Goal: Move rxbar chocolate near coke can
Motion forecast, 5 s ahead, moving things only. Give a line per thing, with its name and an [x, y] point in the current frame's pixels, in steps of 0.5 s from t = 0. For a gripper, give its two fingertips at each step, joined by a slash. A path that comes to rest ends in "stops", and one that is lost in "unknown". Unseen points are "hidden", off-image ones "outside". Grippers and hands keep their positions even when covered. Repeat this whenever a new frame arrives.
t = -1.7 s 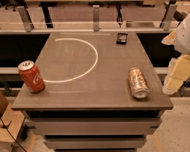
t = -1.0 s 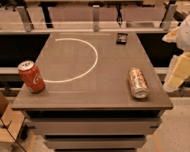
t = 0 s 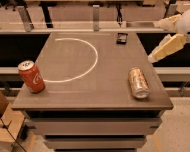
robot gripper: [150, 60]/[155, 24] [146, 57]/[155, 25] [142, 55]/[154, 25] [138, 53]/[153, 25] [134, 50]/[150, 25] [129, 48]/[147, 26] [121, 47]/[141, 29] [115, 47]/[136, 31] [114, 45]/[134, 32] [113, 45]/[133, 33] [113, 44]/[132, 34]

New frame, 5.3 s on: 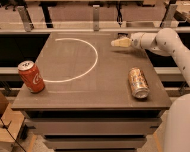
black rxbar chocolate bar: [122, 39] [122, 39] [118, 38] [117, 38] [118, 37] [117, 37] [115, 37] [111, 38] [106, 43] [101, 52] [99, 56]
robot gripper: [112, 44]/[130, 34] [111, 43]/[128, 35] [113, 42]/[122, 37] [116, 41]/[119, 38] [117, 40]/[118, 38] [117, 38]/[118, 36] [114, 35]/[115, 34] [109, 36]/[110, 34] [104, 39]/[105, 37] [101, 42]/[102, 39] [99, 42]/[100, 40]

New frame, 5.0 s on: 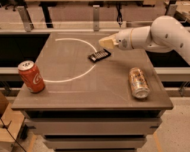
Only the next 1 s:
robot gripper: [99, 42]/[100, 40] [96, 46]/[97, 44] [92, 51]/[93, 49]

